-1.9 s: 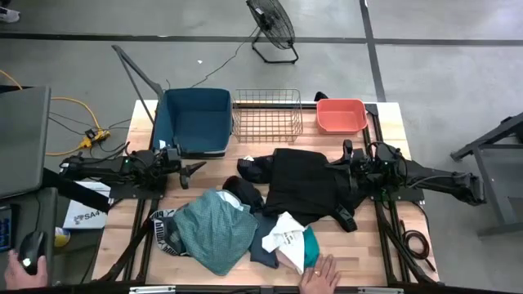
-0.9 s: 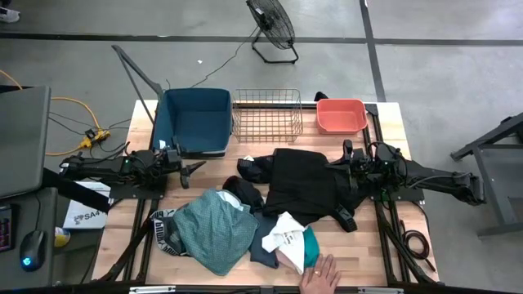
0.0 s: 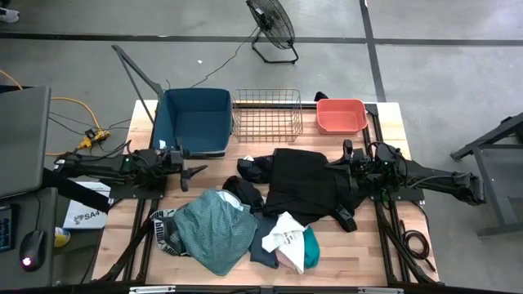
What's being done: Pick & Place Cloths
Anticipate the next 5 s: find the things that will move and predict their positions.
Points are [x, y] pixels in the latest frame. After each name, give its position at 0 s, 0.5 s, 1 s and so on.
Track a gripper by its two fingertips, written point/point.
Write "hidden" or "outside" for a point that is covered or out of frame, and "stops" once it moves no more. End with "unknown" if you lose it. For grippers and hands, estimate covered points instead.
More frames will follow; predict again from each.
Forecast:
teal patterned garment: [215, 230] [215, 230] [215, 230] [215, 230] [215, 230] [215, 230] [217, 230] [219, 221] [221, 219] [223, 219] [230, 204]
robot's left gripper: [207, 157]/[208, 166] [214, 178]/[213, 186] [208, 193]/[207, 205] [207, 201]/[209, 214] [209, 207]/[205, 227] [218, 209]/[210, 229] [220, 210]/[213, 230] [214, 198]/[214, 217] [215, 200]/[216, 211] [220, 209]/[221, 212] [222, 197]/[222, 201]

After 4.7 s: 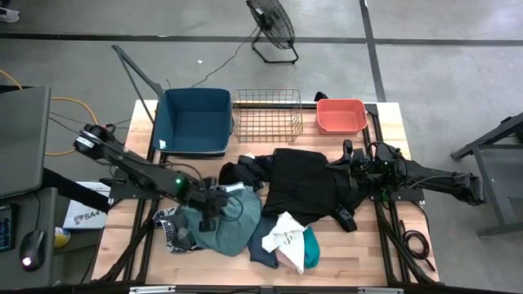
teal patterned garment: [224, 219] [234, 194] [221, 177] [187, 182] [184, 149] [175, 112] [163, 72] [165, 71] [176, 95] [187, 118] [202, 127]
robot's left gripper: [223, 208]/[223, 211] [220, 183]/[220, 186] [205, 165]/[204, 170] [166, 161]/[162, 166] [152, 136]/[150, 142] [158, 56]/[160, 61] [142, 45]/[145, 48] [158, 68]/[163, 71] [182, 86]/[186, 88] [187, 105]/[190, 107] [209, 118]/[211, 120]

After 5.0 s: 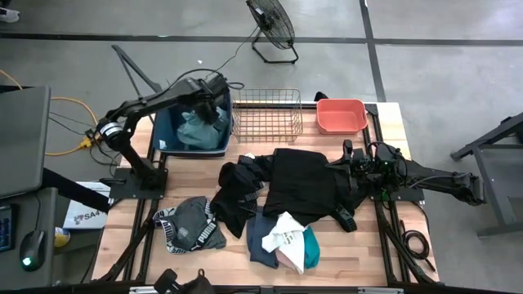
robot's left gripper: [209, 118]/[211, 120] [201, 114]/[203, 115] [195, 117]/[204, 122] [190, 105]/[203, 112] [192, 112]/[203, 121] [202, 130]/[208, 141] stops
robot's right gripper: [325, 166]/[325, 166] [325, 166]/[325, 166] [325, 166]/[325, 166] [325, 166]/[325, 166] [325, 162]/[325, 162] [325, 158]/[325, 158] [324, 153]/[324, 153] [306, 164]/[306, 164] [298, 179]/[298, 179] [304, 185]/[303, 178] [298, 190]/[303, 172]

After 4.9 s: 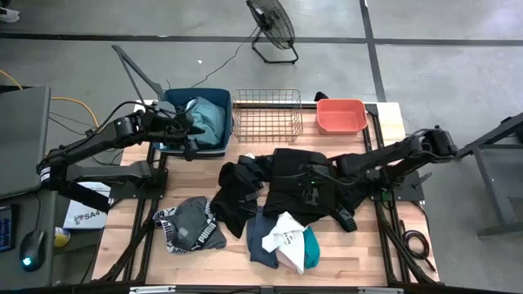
large black garment: [302, 185] [299, 186] [298, 185] [302, 178] [305, 170] [304, 173] [303, 178] [302, 181] [302, 181] [308, 178] [313, 162]
small black garment with white tag: [263, 170] [263, 170] [265, 168] [275, 169] [285, 176] [285, 177] [285, 177] [285, 177] [285, 177] [288, 178] [292, 179]
robot's right gripper: [299, 190]/[303, 173] [300, 190]/[304, 174] [303, 184]/[304, 182] [306, 171]/[306, 169] [313, 162]/[314, 161] [312, 165]/[313, 162] [313, 166]/[313, 165] [321, 188]/[322, 180] [321, 198]/[323, 184] [323, 189]/[324, 189] [323, 158]/[323, 158]

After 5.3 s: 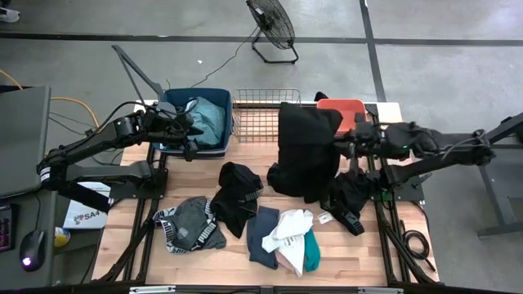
large black garment: [308, 145] [323, 155] [338, 164] [329, 156] [285, 132] [279, 140] [278, 145] [281, 148] [283, 151] [281, 157] [278, 161]
robot's left gripper: [203, 132]/[210, 144] [203, 132]/[210, 144] [203, 132]/[210, 144] [203, 132]/[210, 144] [204, 132]/[210, 144] [230, 120]/[231, 136] [256, 132]/[251, 153] [271, 135]/[268, 159] [276, 137]/[272, 161] [276, 138]/[272, 162] [276, 143]/[271, 167]
robot's right gripper: [325, 142]/[325, 141] [341, 115]/[341, 114] [373, 147]/[372, 146] [345, 120]/[345, 119] [291, 120]/[292, 120] [283, 127]/[283, 126] [279, 137]/[279, 137] [273, 135]/[273, 135] [270, 143]/[270, 142] [282, 154]/[282, 154] [272, 156]/[272, 156]

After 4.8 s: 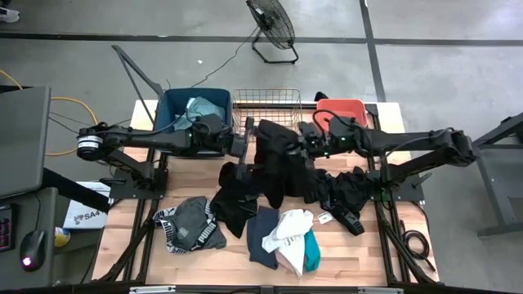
large black garment: [279, 161] [276, 161] [272, 161] [270, 163] [270, 165] [268, 158] [241, 128] [204, 98] [196, 105] [189, 118] [190, 122]
robot's left gripper: [276, 142]/[271, 166] [276, 144]/[271, 168] [278, 144]/[273, 169] [279, 145]/[273, 169] [277, 157]/[274, 167] [276, 156]/[274, 163] [250, 120]/[252, 127] [202, 82]/[207, 88] [191, 85]/[196, 89] [194, 106]/[198, 110] [200, 115]/[204, 118]
robot's right gripper: [278, 155]/[278, 154] [271, 155]/[271, 155] [264, 154]/[263, 153] [263, 150]/[262, 149] [263, 147]/[262, 146] [280, 144]/[277, 131] [297, 136]/[297, 123] [296, 140]/[296, 128] stops

